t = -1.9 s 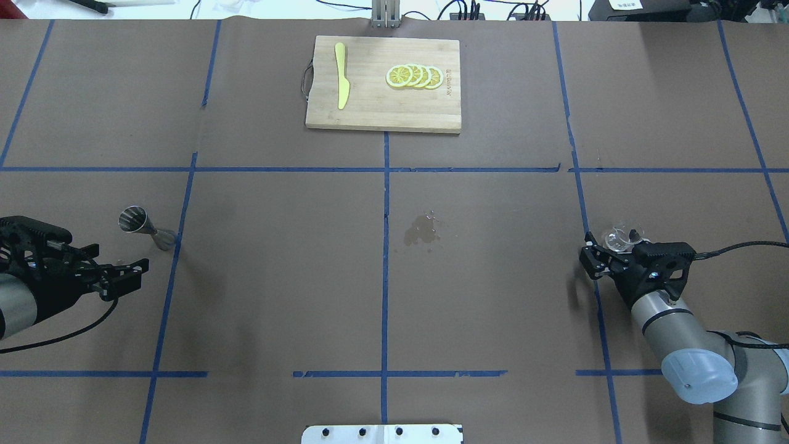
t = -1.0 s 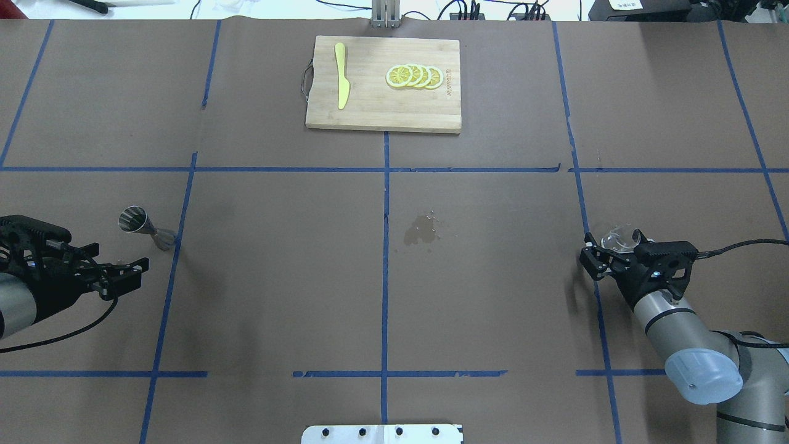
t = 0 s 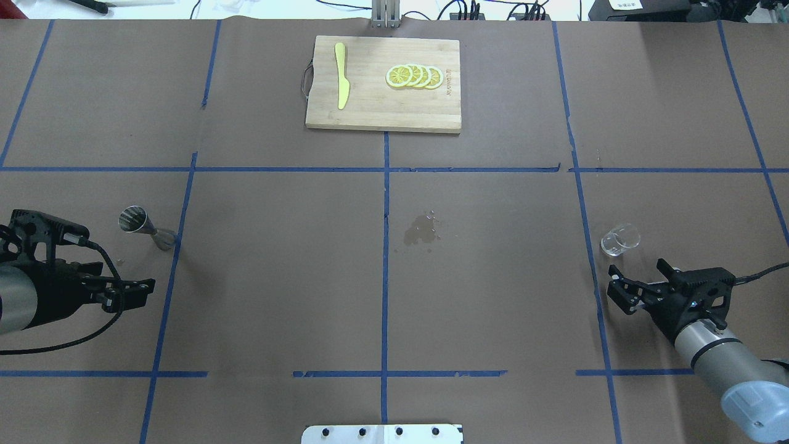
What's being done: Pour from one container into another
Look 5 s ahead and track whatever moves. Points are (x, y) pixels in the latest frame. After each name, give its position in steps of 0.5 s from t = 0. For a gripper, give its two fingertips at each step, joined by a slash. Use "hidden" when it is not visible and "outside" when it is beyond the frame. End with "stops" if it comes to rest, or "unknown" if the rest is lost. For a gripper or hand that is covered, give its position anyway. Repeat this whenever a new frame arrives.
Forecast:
robot's left gripper: (106, 269)/(153, 285) (96, 261)/(144, 279) (95, 259)/(142, 279) (85, 234)/(134, 256) (93, 196)/(144, 221) (101, 164)/(151, 191) (98, 114)/(144, 144) (53, 68)/(96, 97) outside outside outside
robot's right gripper: (607, 267)/(651, 262) (607, 295)/(650, 286) (625, 322)/(669, 309) (638, 335)/(684, 321) (657, 323)/(709, 316) (692, 292)/(744, 283) (710, 232)/(764, 217) (746, 170)/outside outside outside outside

